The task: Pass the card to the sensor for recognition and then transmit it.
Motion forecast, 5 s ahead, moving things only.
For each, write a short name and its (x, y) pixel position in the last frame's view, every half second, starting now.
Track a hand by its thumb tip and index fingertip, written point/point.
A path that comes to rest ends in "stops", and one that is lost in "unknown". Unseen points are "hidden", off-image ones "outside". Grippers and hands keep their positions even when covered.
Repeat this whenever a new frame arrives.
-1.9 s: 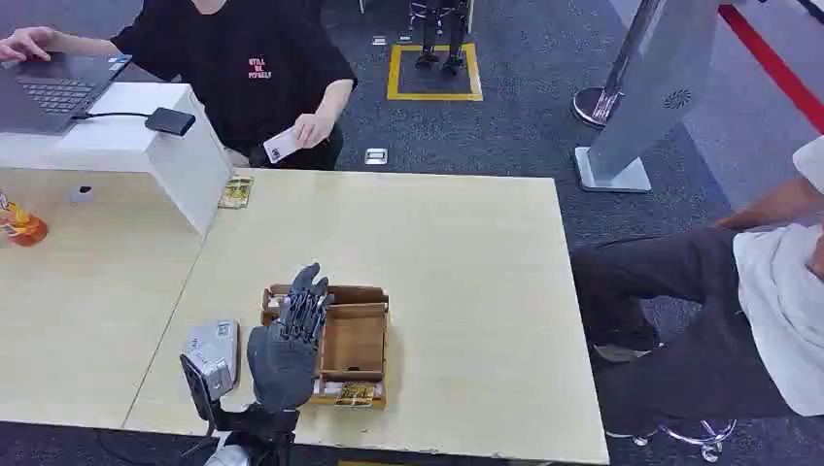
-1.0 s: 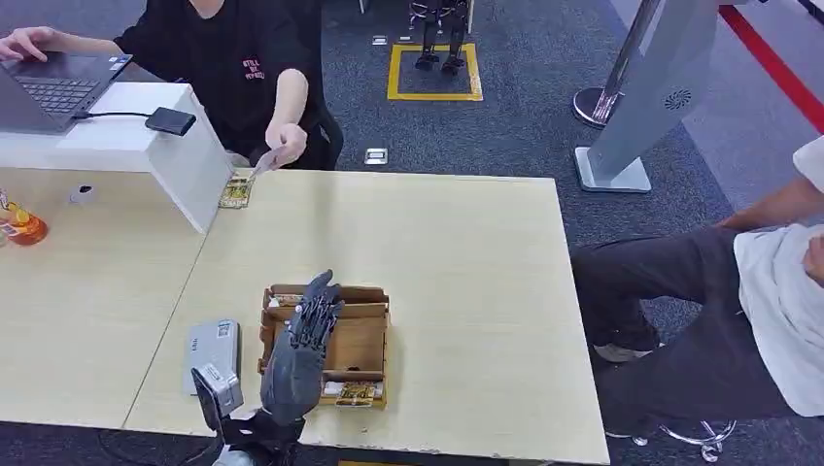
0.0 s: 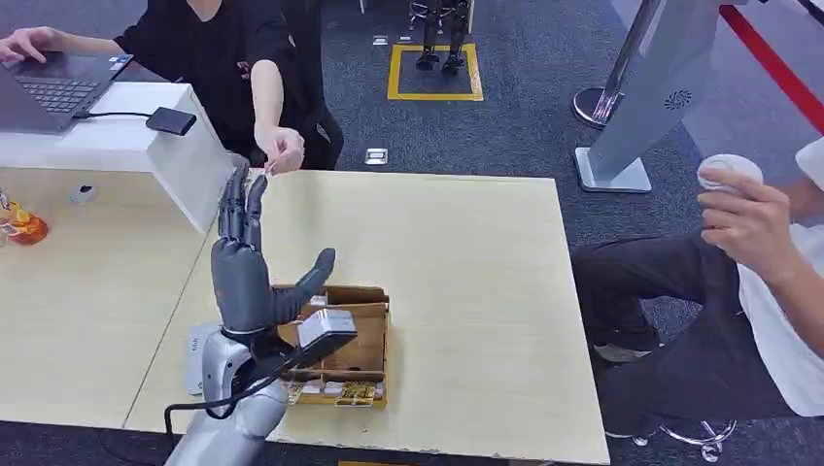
white card: (272, 166) (289, 178) (302, 188) (299, 187) (295, 187) (269, 244) (245, 292) (233, 299) (239, 298) (236, 294) (199, 282)
white handheld device: (730, 174) (699, 175) (680, 178) (704, 188) (729, 198) (765, 266) (789, 318) (782, 323) (773, 333) (787, 342) hidden
robot hand: (330, 252)/(263, 179) (317, 225)/(275, 155) (306, 202)/(285, 139) (301, 198)/(288, 156) (297, 193)/(290, 173) (281, 238)/(274, 227) (257, 283)/(249, 276) (231, 300)/(224, 293) (236, 299)/(227, 290) (227, 295)/(218, 284) (186, 287)/(177, 277)
middle human hand: (273, 157)/(269, 171) (294, 162)/(300, 170) (311, 167)/(323, 171) (307, 170)/(316, 178) (303, 173)/(309, 184) (324, 206)/(339, 217) (340, 231)/(362, 241) (341, 233)/(359, 242) (340, 234)/(357, 243) (328, 244)/(347, 251) (320, 269)/(336, 274)
human hand on the right: (745, 175)/(702, 173) (718, 175)/(674, 175) (700, 177)/(656, 179) (724, 187)/(682, 189) (747, 198)/(707, 198) (782, 262)/(743, 268) (802, 309)/(765, 323) (787, 309)/(752, 329) (774, 320)/(738, 339) (791, 327)/(754, 348) outside

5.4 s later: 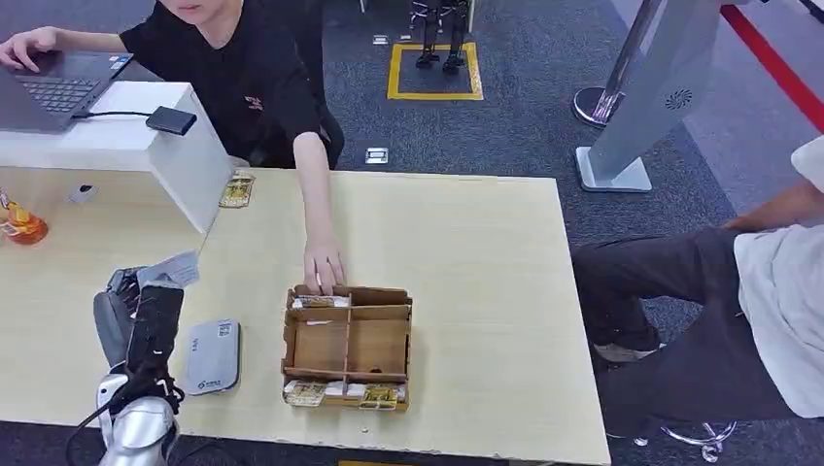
white card: (169, 273) (174, 283) (179, 311) (170, 322) (175, 326) (171, 346) (163, 349) (172, 361) (180, 371) (184, 371) (188, 372)
robot hand: (153, 281)/(144, 270) (156, 286)/(147, 277) (161, 312)/(152, 303) (153, 321)/(143, 310) (156, 325)/(147, 314) (152, 342)/(142, 330) (146, 345)/(136, 332) (155, 356)/(146, 342) (163, 365)/(155, 350) (169, 366)/(162, 351) (175, 367)/(170, 351)
human hand on the left: (21, 66)/(37, 70) (22, 64)/(37, 67) (20, 62)/(35, 65) (13, 61)/(27, 63) (7, 62)/(20, 65) (3, 60)/(10, 64) stops
middle human hand: (313, 288)/(327, 293) (346, 260)/(367, 261) (385, 221)/(409, 227) (394, 214)/(418, 220) stops

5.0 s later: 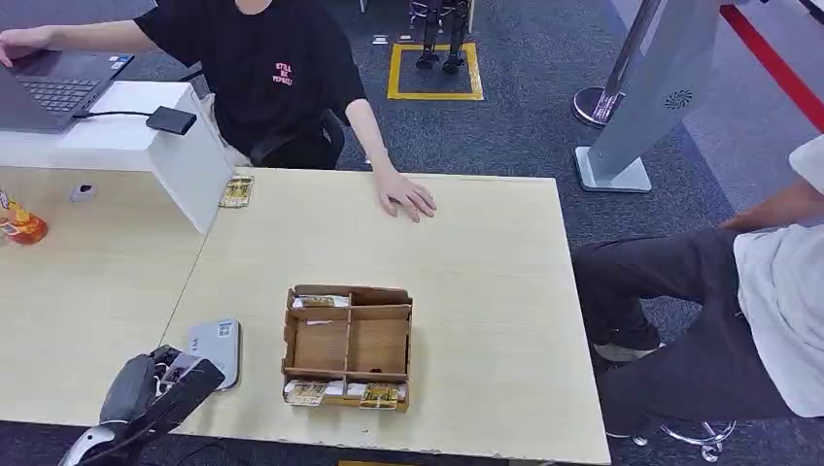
white card: (188, 372) (204, 355) (221, 337) (227, 327) (219, 328) (211, 328) (203, 328) (197, 329) (191, 330) stops
white handheld device: hidden hidden hidden (791, 372) (797, 397) (803, 422) (807, 439) (806, 442) (803, 444) (801, 450) (799, 455)
robot hand: (175, 367)/(170, 351) (190, 349)/(186, 334) (206, 331)/(202, 317) (212, 321)/(208, 307) (204, 322)/(201, 308) (196, 323)/(194, 308) (189, 323)/(186, 309) (182, 323)/(177, 309) (175, 323)/(169, 309) stops
human hand on the right: outside outside outside (791, 356)/(760, 380) (798, 381)/(771, 407) (805, 405)/(783, 434) (809, 421)/(789, 452) (806, 423)/(788, 456) (801, 425)/(787, 460) (797, 430)/(784, 462) (793, 435)/(781, 464)

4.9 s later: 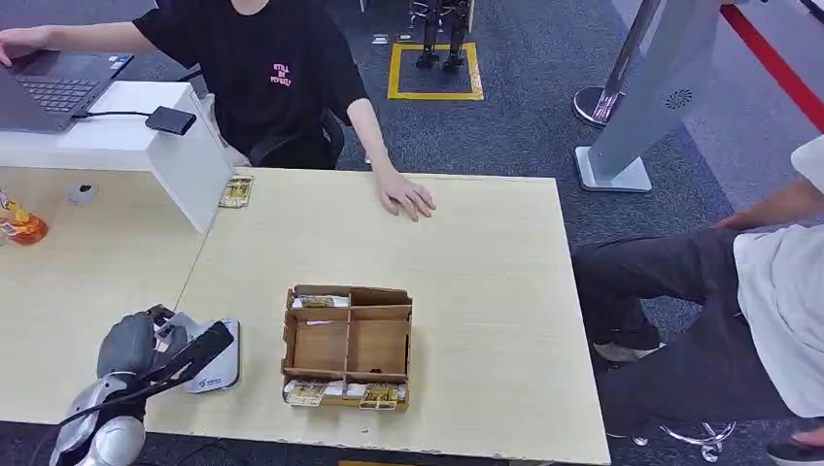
white card: (187, 333) (187, 340) (188, 344) (189, 337) (195, 305) (223, 248) (267, 195) (282, 178) (278, 174) (278, 156) (271, 187)
white handheld device: (800, 454) (796, 458) (796, 455) (808, 411) (806, 314) (744, 235) (664, 211) (648, 228) (685, 247) hidden hidden
robot hand: (171, 327)/(167, 312) (174, 336)/(170, 321) (176, 342)/(171, 327) (179, 334)/(172, 320) (190, 303)/(179, 290) (221, 247)/(207, 234) (262, 195)/(250, 180) (275, 181)/(263, 165) (278, 194)/(260, 180) (294, 240)/(261, 231) (273, 280)/(223, 240)
middle human hand: (397, 214)/(416, 219) (397, 214)/(417, 220) (397, 214)/(417, 220) (397, 214)/(417, 220) (378, 210)/(393, 217) (322, 195)/(329, 205) (287, 177)/(294, 192) (295, 171)/(300, 189) (290, 166)/(290, 184) (287, 142)/(287, 161) (275, 177)/(286, 188)
human hand on the right: (794, 434)/(781, 464) (790, 439)/(778, 464) (790, 438)/(778, 464) (803, 404)/(796, 427) (803, 315)/(791, 329) (752, 223)/(710, 242) (676, 201)/(632, 219) (656, 216)/(613, 235) (689, 230)/(640, 248) outside outside

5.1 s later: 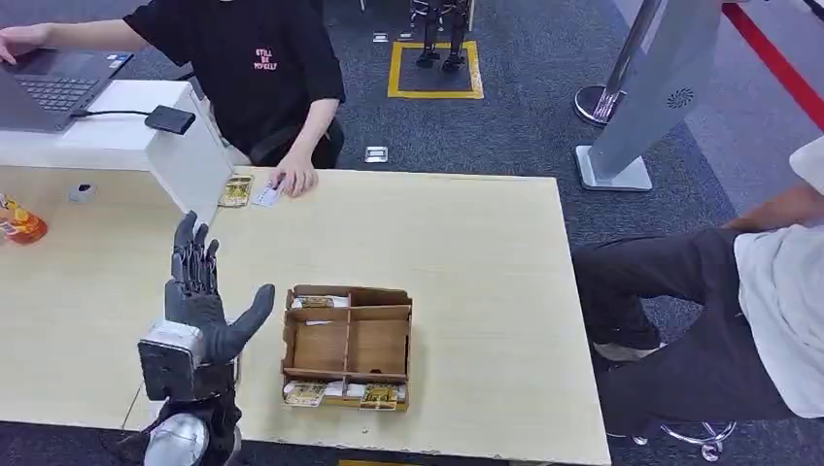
white card: (269, 193) (264, 190) (272, 160) (275, 168) (276, 187) (278, 193) (279, 191) stops
robot hand: (269, 288)/(215, 242) (278, 341)/(267, 320) (290, 378)/(296, 356) (294, 392)/(306, 364) (294, 402)/(313, 368) (290, 411)/(317, 371) (285, 421)/(319, 375) (291, 436)/(324, 382) (306, 451)/(334, 395) (314, 447)/(335, 393) (318, 435)/(330, 384)
human hand on the left: (4, 59)/(15, 62) (2, 59)/(8, 63) (1, 59)/(8, 64) (1, 59)/(8, 63) (1, 58)/(7, 61) (1, 58)/(7, 61) (1, 58)/(8, 62) (1, 58)/(6, 63) (14, 51)/(2, 51) stops
middle human hand: (273, 184)/(286, 193) (262, 174)/(268, 192) (274, 154)/(277, 170) (276, 163)/(282, 179) (274, 181)/(286, 197) (271, 186)/(286, 203) (266, 183)/(285, 200) (282, 184)/(286, 198) stops

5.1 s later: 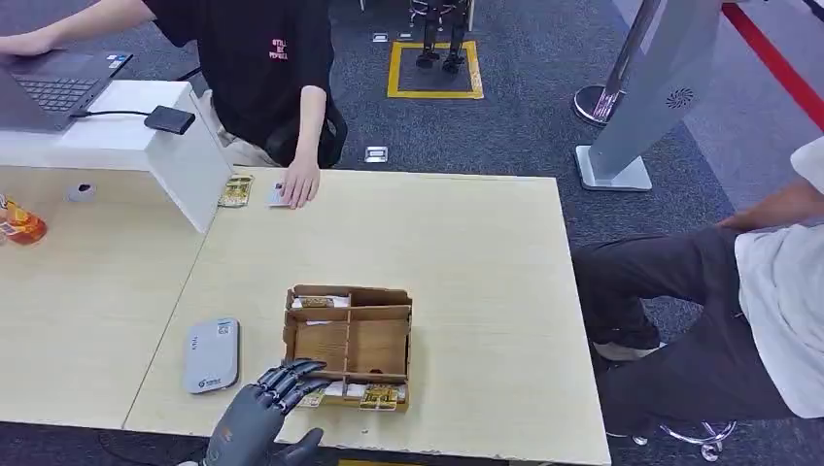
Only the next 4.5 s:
yellow and white card packet: (305, 394) (305, 394) (305, 394) (305, 394) (305, 394) (305, 394) (301, 400) (302, 402) (314, 375) (321, 303)
robot hand: (319, 433)/(330, 382) (314, 431)/(329, 383) (309, 427)/(323, 382) (300, 419)/(309, 383) (297, 417)/(305, 388) (295, 418)/(302, 390) (290, 417)/(295, 397) (289, 413)/(294, 400) (300, 391)/(305, 377) (305, 324)/(309, 310)

